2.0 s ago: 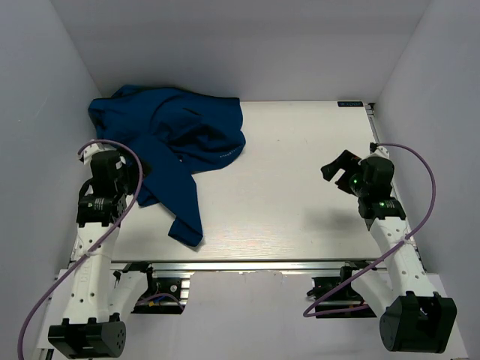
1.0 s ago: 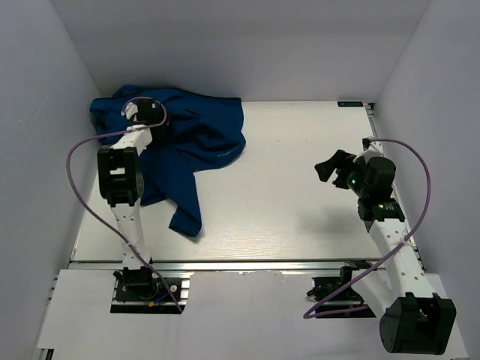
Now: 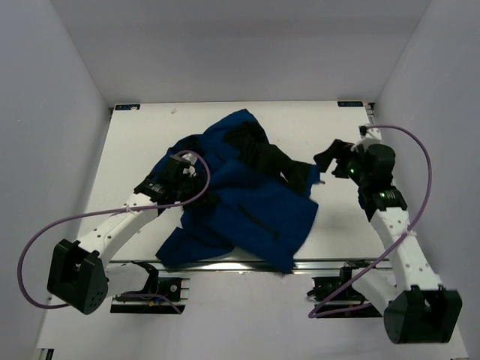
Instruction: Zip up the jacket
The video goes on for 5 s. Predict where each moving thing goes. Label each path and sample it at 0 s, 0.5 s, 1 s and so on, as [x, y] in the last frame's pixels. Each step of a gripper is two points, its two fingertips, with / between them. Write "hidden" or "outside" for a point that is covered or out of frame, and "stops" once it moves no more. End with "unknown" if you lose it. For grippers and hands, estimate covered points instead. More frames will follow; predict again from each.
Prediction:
blue jacket: [235, 193] [232, 203] [232, 203] [231, 198] [253, 161] [269, 160] [263, 179] [262, 182] [262, 182] [257, 166] [250, 171]
robot's left gripper: [203, 204]/[218, 200] [166, 216]/[190, 204] [187, 173]/[204, 161] [202, 130]/[202, 130] [226, 59]/[226, 59] [222, 50]/[222, 50] [205, 112]/[221, 103] [228, 144]/[248, 140] [226, 185]/[245, 180] [210, 159]/[228, 151] [186, 170]/[206, 161]
robot's right gripper: [314, 156]/[334, 159] [255, 132]/[273, 119] [233, 141]/[246, 128] [251, 135]/[251, 135] [321, 98]/[321, 98] [282, 96]/[282, 96] [264, 133]/[285, 134] [337, 185]/[357, 197] [344, 217]/[344, 218] [338, 166]/[338, 166] [247, 238]/[259, 231]

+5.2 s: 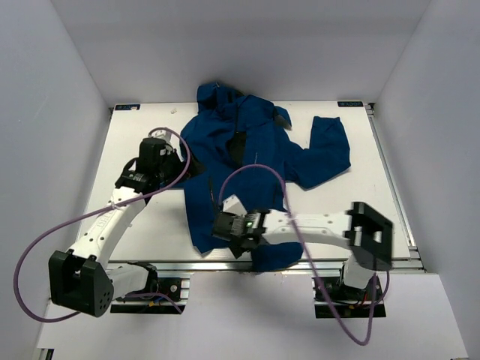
robot's left gripper: [184, 177]/[205, 168] [200, 195]/[220, 188] [199, 196]/[220, 190] [199, 194]/[219, 189] [195, 213]/[216, 208] [195, 209]/[216, 205] [232, 224]/[247, 227] [240, 232]/[252, 232] [247, 235]/[247, 235] [246, 233]/[246, 233] [238, 238]/[238, 238]
robot's right gripper: [240, 247]/[259, 236] [254, 238]/[275, 230] [238, 253]/[253, 244] [264, 254]/[264, 254] [234, 260]/[250, 251] [260, 258]/[260, 258] [256, 242]/[256, 242] [250, 245]/[250, 245] [250, 245]/[250, 245] [243, 251]/[252, 247] [237, 254]/[250, 249]

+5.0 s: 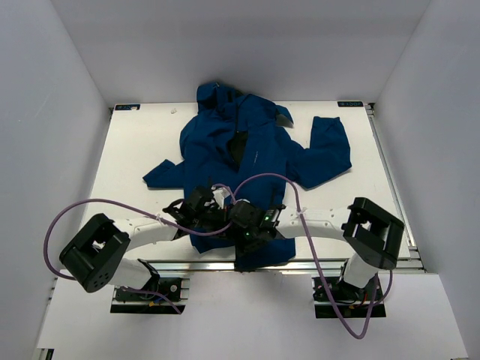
robot's left gripper: [238, 238]/[238, 238] [226, 240]/[235, 240] [228, 224]/[239, 224] [235, 218]/[251, 220] [253, 216]/[261, 218] [261, 216]/[261, 216] [261, 216]/[261, 216] [260, 216]/[260, 216] [261, 215]/[261, 215] [261, 215]/[261, 215] [253, 213]/[264, 216]
robot's right gripper: [237, 254]/[249, 249] [240, 254]/[251, 249] [253, 248]/[253, 248] [265, 220]/[265, 220] [260, 224]/[260, 224] [259, 224]/[259, 223] [254, 225]/[260, 223] [255, 230]/[264, 227] [256, 228]/[257, 228] [257, 228]/[257, 228] [276, 216]/[276, 216]

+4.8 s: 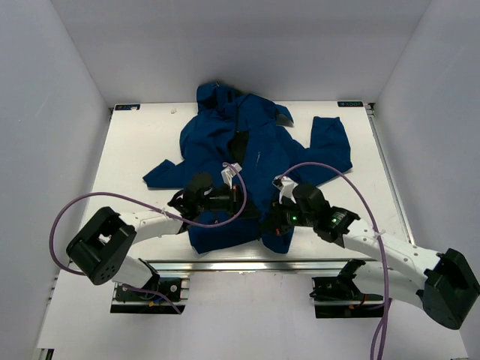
robot's left gripper: [261, 214]/[261, 214] [247, 216]/[265, 218] [250, 231]/[269, 232] [252, 228]/[273, 225] [250, 227]/[263, 226] [249, 226]/[263, 227] [261, 225]/[261, 225] [253, 224]/[253, 224] [252, 213]/[252, 213] [255, 206]/[255, 206] [256, 204]/[256, 204]
robot's right gripper: [260, 226]/[260, 226] [307, 207]/[307, 207] [303, 210]/[303, 210] [303, 212]/[303, 212] [306, 212]/[306, 212] [306, 213]/[306, 213] [305, 215]/[305, 215] [293, 212]/[293, 212] [274, 210]/[274, 210] [267, 210]/[267, 210] [263, 209]/[263, 209]

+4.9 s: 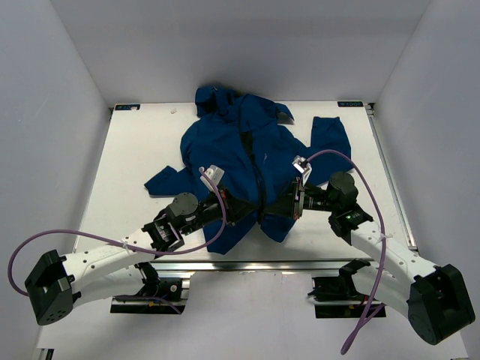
robot's right gripper: [263, 209]/[263, 209] [262, 207]/[262, 207] [262, 204]/[262, 204] [265, 201]/[265, 201] [261, 205]/[261, 205] [261, 205]/[261, 205] [261, 204]/[261, 204] [259, 204]/[259, 204] [261, 199]/[261, 199] [261, 199]/[261, 199] [261, 203]/[261, 203]

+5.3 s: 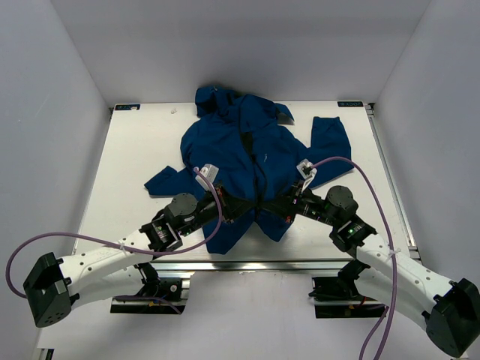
robot's left gripper: [253, 202]/[253, 202] [254, 202]/[254, 202] [252, 202]/[252, 202] [253, 202]/[253, 202] [254, 202]/[254, 202] [254, 202]/[254, 202] [254, 205]/[254, 205] [255, 207]/[255, 207] [256, 213]/[256, 213] [258, 221]/[258, 221] [262, 228]/[262, 228]
robot's right gripper: [260, 204]/[260, 204] [260, 204]/[260, 204] [260, 204]/[260, 204] [260, 204]/[260, 204] [260, 202]/[260, 202] [260, 201]/[260, 201] [261, 200]/[261, 200] [262, 200]/[262, 200] [263, 205]/[263, 205] [264, 211]/[264, 211] [266, 218]/[266, 218]

